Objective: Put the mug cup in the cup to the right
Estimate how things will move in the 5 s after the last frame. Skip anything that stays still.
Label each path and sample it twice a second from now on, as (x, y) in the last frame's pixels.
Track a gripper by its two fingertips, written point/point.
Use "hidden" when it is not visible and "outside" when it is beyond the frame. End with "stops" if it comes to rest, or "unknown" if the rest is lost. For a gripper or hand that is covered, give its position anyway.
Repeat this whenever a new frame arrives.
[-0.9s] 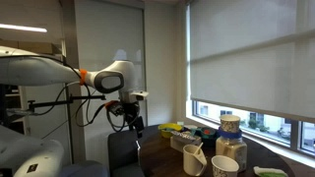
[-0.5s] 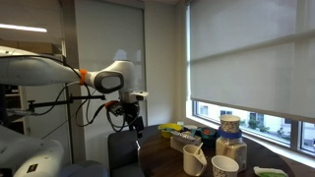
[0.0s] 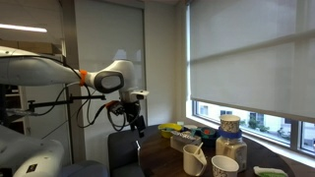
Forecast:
beige mug: (194, 160) (194, 160) (194, 160) (194, 160) (194, 160) (194, 160) (193, 160) (192, 159) (193, 137) (208, 125) (218, 133)
gripper: (142, 137)/(135, 131) (160, 132)/(151, 127) (164, 132)/(154, 126) (180, 128)/(170, 122) (188, 145)/(177, 136) (189, 149)/(175, 141) (188, 149)/(179, 144) (185, 149)/(183, 148) (186, 130)/(186, 130) (198, 114)/(197, 114) (209, 118)/(208, 118)

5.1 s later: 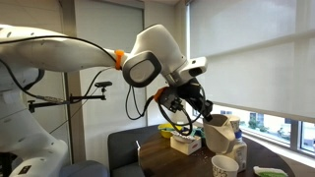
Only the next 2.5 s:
beige mug: (219, 134) (225, 149) (228, 145) (227, 147) (226, 151) (225, 155)
gripper: (210, 120)/(209, 119) (216, 134)/(215, 134) (219, 132)/(218, 132) (218, 135)/(217, 135) (217, 138)/(216, 137) (216, 139)/(213, 138)

